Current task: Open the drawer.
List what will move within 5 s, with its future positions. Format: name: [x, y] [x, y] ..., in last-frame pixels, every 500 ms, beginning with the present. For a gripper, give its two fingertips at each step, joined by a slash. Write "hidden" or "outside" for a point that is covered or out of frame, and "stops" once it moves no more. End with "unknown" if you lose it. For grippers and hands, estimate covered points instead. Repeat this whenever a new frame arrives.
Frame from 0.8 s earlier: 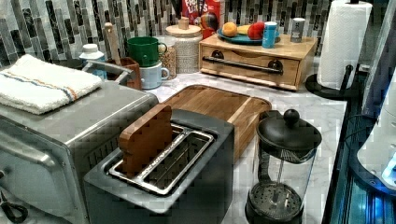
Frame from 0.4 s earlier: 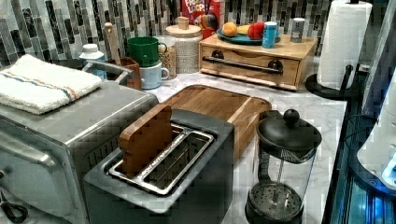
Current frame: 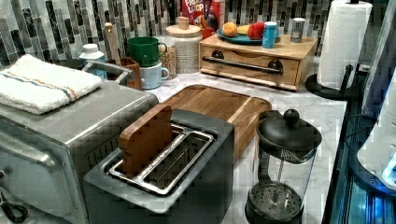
black robot gripper: [174, 24]/[206, 16] [193, 34]/[218, 24] [213, 36]/[232, 28] [228, 35]/[243, 27] [233, 39]/[246, 32] [230, 46]/[242, 38] [223, 55]/[235, 47] [229, 68]/[241, 58] [238, 80]/[249, 69] [236, 85]/[248, 75] [229, 85]/[244, 77]

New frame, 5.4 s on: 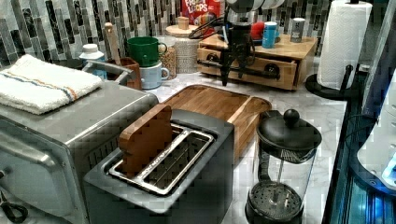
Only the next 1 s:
wooden drawer with black handle: [252, 63] [241, 71] [233, 77]
black robot gripper: [224, 86]/[240, 78] [204, 100]/[221, 90] [192, 109]/[210, 98]

